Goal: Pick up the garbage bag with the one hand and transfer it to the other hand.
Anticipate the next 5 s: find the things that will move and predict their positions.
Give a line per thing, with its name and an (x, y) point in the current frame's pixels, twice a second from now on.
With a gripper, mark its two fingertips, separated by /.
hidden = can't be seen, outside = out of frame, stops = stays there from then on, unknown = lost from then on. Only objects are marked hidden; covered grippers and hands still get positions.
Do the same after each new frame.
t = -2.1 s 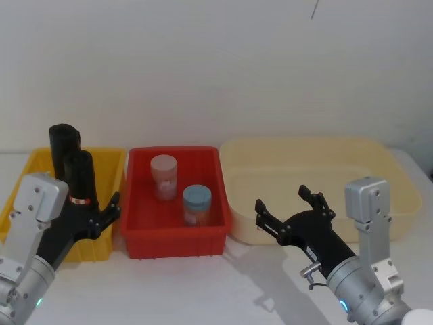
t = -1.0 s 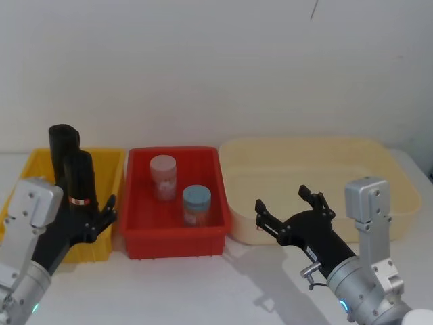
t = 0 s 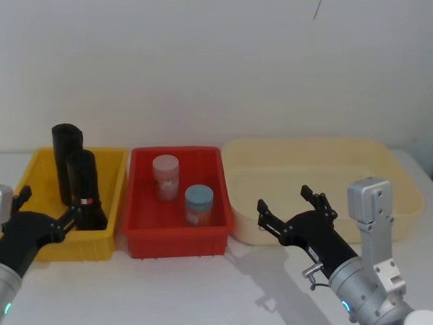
black garbage bag roll: (85, 194) (85, 194) (85, 194) (85, 194) (85, 194) (85, 193) (87, 193) (80, 182) (91, 155) (129, 137) (178, 131)
robot's left gripper: (30, 186)/(79, 197) (39, 176)/(84, 187) (59, 170)/(101, 182) (64, 167)/(105, 179) (63, 162)/(104, 173) (77, 159)/(113, 171) (85, 158)/(105, 164) (79, 143)/(96, 149) (89, 113)/(105, 120) (133, 95)/(148, 103) (188, 91)/(199, 99)

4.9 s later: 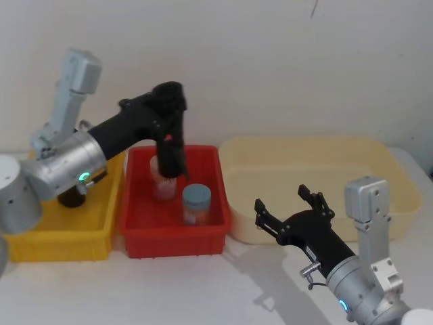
black garbage bag roll: (169, 130) (211, 135) (233, 142) (238, 146) stops
robot's left gripper: (176, 91)/(188, 99) (218, 97)/(229, 104) (240, 103)/(250, 112) (246, 107)/(256, 116) stops
robot's right gripper: (257, 199)/(299, 185) (257, 199)/(299, 185) (257, 199)/(299, 185) (257, 199)/(299, 185) (253, 195)/(296, 179) (242, 190)/(284, 171) (231, 191)/(272, 172) (220, 188)/(260, 169) (211, 183)/(251, 165) (210, 173)/(250, 156) (220, 165)/(250, 152)

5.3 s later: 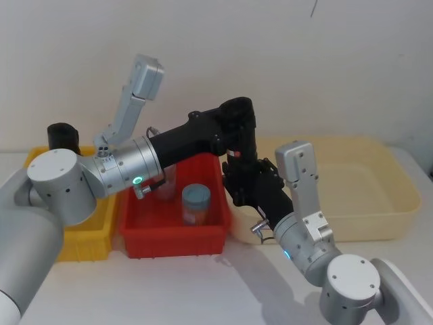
black garbage bag roll: (240, 147) (244, 144) (259, 136) (296, 125) (325, 152) (331, 172) (328, 173) stops
robot's left gripper: (248, 109)/(258, 118) (246, 106)/(262, 121) (241, 102)/(266, 126) (241, 102)/(266, 126) (241, 102)/(266, 126) (241, 102)/(266, 126) (238, 101)/(264, 124) (207, 91)/(237, 115) (155, 79)/(193, 105) (114, 78)/(157, 104) (103, 79)/(147, 105)
robot's right gripper: (226, 161)/(248, 152) (227, 160)/(250, 151) (239, 155)/(261, 147) (279, 138)/(301, 134) (318, 126)/(345, 124) (324, 122)/(366, 117) (317, 108)/(361, 100) (292, 112)/(336, 100) (263, 131)/(306, 116) (226, 162)/(267, 141) (202, 187)/(241, 162)

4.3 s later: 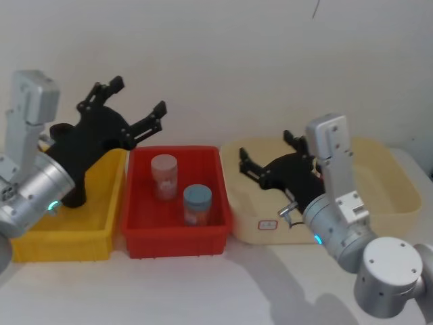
jar with blue lid: (197, 205) (197, 205) (197, 205) (197, 205) (197, 205) (197, 205) (197, 205) (197, 205) (197, 205) (199, 197) (206, 178)
robot's left gripper: (123, 77)/(165, 103) (106, 78)/(150, 105) (101, 79)/(145, 106) stops
robot's right gripper: (239, 149)/(281, 131) (210, 178)/(250, 154) (191, 196)/(228, 170) (180, 199)/(216, 173) (176, 197)/(211, 171) (178, 195)/(212, 169) (180, 198)/(213, 172) (182, 202)/(214, 176) (179, 204)/(212, 179) (183, 199)/(206, 183) (185, 189)/(208, 174)

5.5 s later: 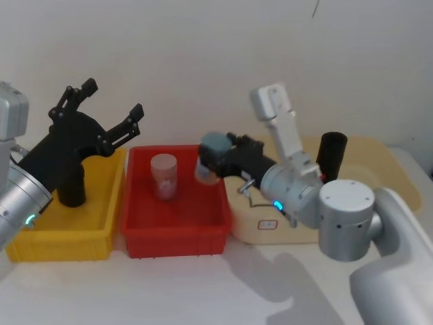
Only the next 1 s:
jar with blue lid: (212, 158) (236, 172) (260, 185)
robot's right gripper: (201, 145)/(226, 133) (234, 128)/(261, 118) (251, 139)/(281, 127)

